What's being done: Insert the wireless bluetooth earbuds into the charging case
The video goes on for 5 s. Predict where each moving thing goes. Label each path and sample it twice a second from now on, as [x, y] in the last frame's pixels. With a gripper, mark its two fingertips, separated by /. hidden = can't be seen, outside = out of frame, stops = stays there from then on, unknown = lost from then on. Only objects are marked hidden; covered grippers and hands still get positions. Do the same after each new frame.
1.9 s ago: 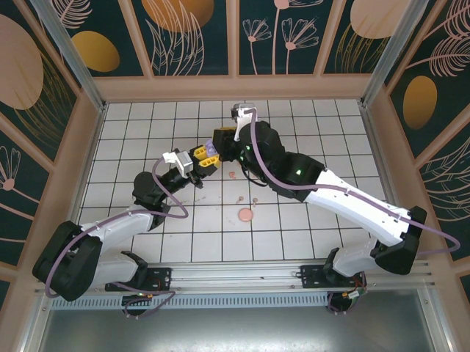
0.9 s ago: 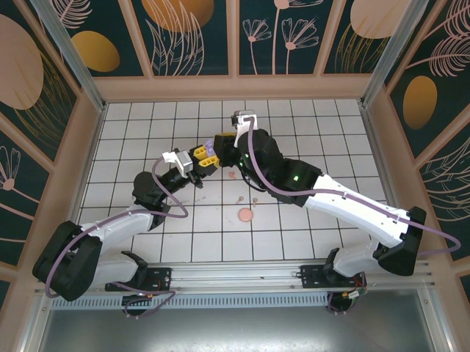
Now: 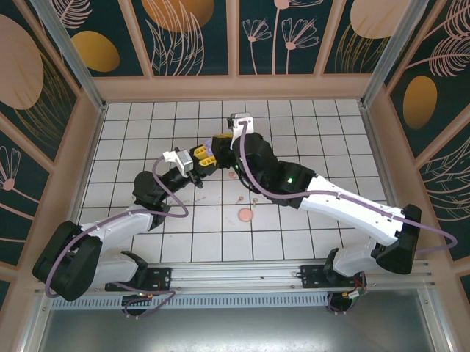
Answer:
purple round charging case: [212, 147] [211, 147] [213, 146] [216, 147] [219, 151] [222, 157] [218, 151] [214, 155] [210, 160] [211, 166] hidden
robot's left gripper: [217, 149]/[220, 154] [217, 149]/[220, 154] [217, 147]/[220, 153] [219, 149]/[222, 155] [221, 152]/[224, 157] [226, 157]/[228, 162] [217, 150]/[221, 153] [201, 151]/[205, 152] [210, 167]/[213, 167] [211, 169]/[215, 168] [207, 168]/[216, 167]
robot's right gripper: [216, 138]/[220, 138] [213, 143]/[221, 141] [220, 132]/[240, 131] [233, 117]/[240, 118] [216, 126]/[218, 126] [235, 150]/[236, 150] [263, 165]/[272, 166] [261, 179]/[272, 181] [265, 166]/[277, 169] [260, 168]/[274, 172] [264, 176]/[280, 180]

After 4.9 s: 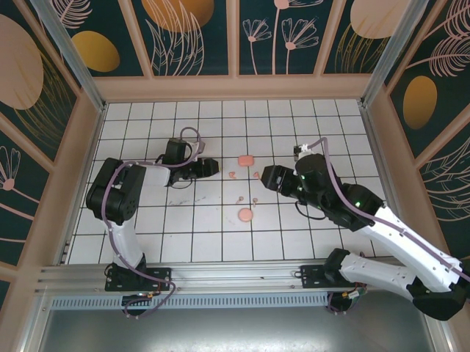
robot's left gripper: [210, 169]/[218, 167] [186, 157]/[202, 153] [172, 117]/[191, 113] [168, 117]/[186, 112] [170, 123]/[186, 117] [171, 133]/[186, 126] [171, 134]/[186, 127] [171, 134]/[186, 126] [173, 134]/[187, 127] [177, 135]/[192, 129] [182, 137]/[196, 131]
robot's right gripper: [265, 173]/[280, 177] [257, 182]/[274, 185] [262, 186]/[279, 189] [251, 203]/[269, 204] [238, 207]/[255, 204] [236, 212]/[253, 208] [238, 214]/[254, 211] [235, 213]/[251, 211] [235, 217]/[251, 214] stops

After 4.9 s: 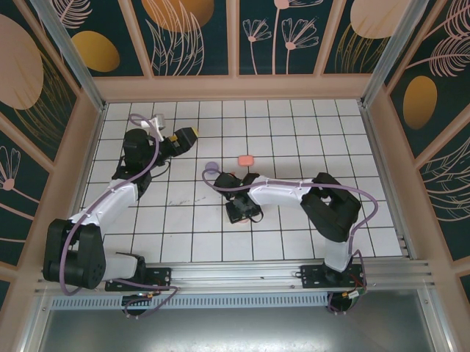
pink round charging case: [242, 216] [245, 185] [248, 155] [245, 137] [241, 136] [239, 135] [239, 135] [239, 135] [241, 135] [244, 137] [247, 140]
robot's left gripper: [181, 137]/[196, 131] [188, 137]/[202, 133] [207, 144]/[219, 144] [227, 150]/[235, 153] [234, 141]/[239, 144] [237, 138]/[240, 140] [238, 137]/[240, 138] [238, 136]/[240, 137] [239, 137]/[241, 138] [245, 139]/[247, 139] [248, 144]/[249, 145]
robot's right gripper: [237, 217]/[248, 213] [241, 204]/[253, 202] [253, 150]/[263, 156] [243, 130]/[249, 140] [238, 130]/[243, 140] [236, 130]/[242, 139] [236, 129]/[241, 139] [236, 128]/[241, 138] [250, 120]/[258, 135] [261, 130]/[274, 134] [253, 139]/[265, 138]

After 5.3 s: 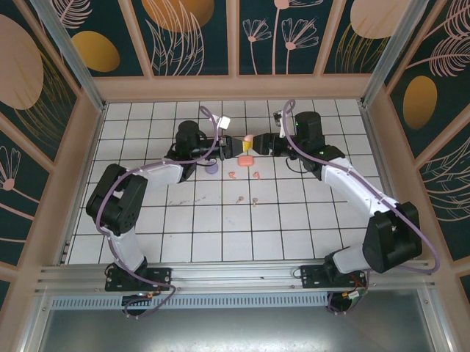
pink round charging case: [249, 142] [249, 140] [250, 138] [250, 138] [251, 138] [251, 139] [251, 139] [251, 137] [259, 138] [261, 141] [258, 144]
robot's left gripper: [249, 144]/[249, 145] [248, 143]/[249, 144] [248, 141]/[249, 142] [248, 141]/[249, 142] [249, 141]/[249, 142] [250, 142]/[250, 143] [250, 141]/[250, 142] [250, 140]/[251, 142] [247, 134]/[254, 140] [245, 124]/[251, 135] [246, 139]/[249, 147]
robot's right gripper: [252, 141]/[263, 141] [257, 139]/[266, 139] [262, 146]/[271, 145] [260, 142]/[266, 142] [258, 139]/[263, 139] [256, 139]/[261, 139] [256, 140]/[259, 140] [257, 139]/[257, 139] [265, 139]/[265, 139] [270, 140]/[270, 140] [264, 146]/[264, 146]

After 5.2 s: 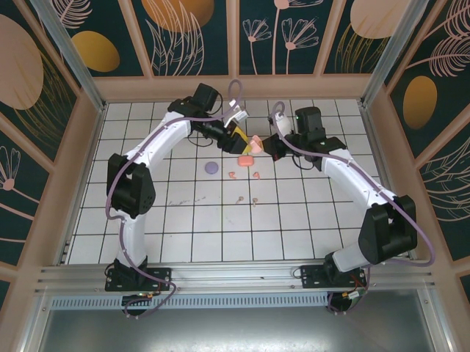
pink round charging case: [256, 144] [253, 144] [252, 144] [248, 140] [231, 124] [219, 121] [206, 118] [199, 116] stops
robot's left gripper: [247, 141]/[250, 148] [249, 143]/[252, 150] [250, 145]/[252, 149] [251, 148]/[252, 150] [230, 125]/[232, 127] [206, 119]/[210, 121] [200, 118]/[204, 119] stops
robot's right gripper: [262, 143]/[262, 143] [258, 143]/[258, 143] [258, 143]/[258, 143] [255, 143]/[264, 138] [250, 164]/[263, 163] [236, 193]/[251, 196] [234, 194]/[247, 197] [236, 196]/[245, 198] [237, 198]/[245, 199] stops

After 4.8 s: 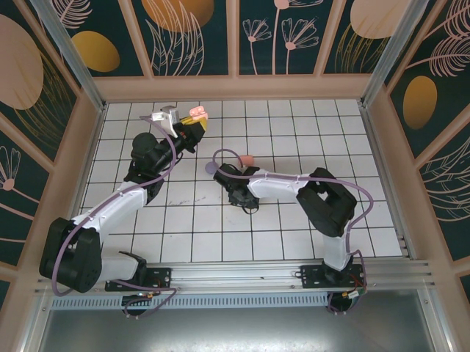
pink round charging case: [199, 114] [199, 114] [200, 114] [200, 115] [202, 116] [203, 118] [207, 123] [223, 142] [234, 143] [236, 141] [237, 140]
robot's left gripper: [200, 117]/[203, 119] [201, 118]/[204, 119] [201, 118]/[204, 120] [201, 117]/[204, 119] [201, 117]/[205, 118] [203, 119]/[206, 120] [206, 125]/[209, 127] [223, 144]/[226, 149] [235, 145]/[237, 150] [237, 143]/[239, 149] [238, 143]/[240, 148]
robot's right gripper: [240, 200]/[248, 201] [236, 195]/[246, 197] [238, 196]/[247, 198] [239, 198]/[246, 200] [242, 198]/[246, 200] [243, 193]/[246, 194] [257, 158]/[260, 159] [262, 122]/[266, 122] [253, 119]/[256, 118] [242, 131]/[245, 129] [240, 136]/[242, 135]

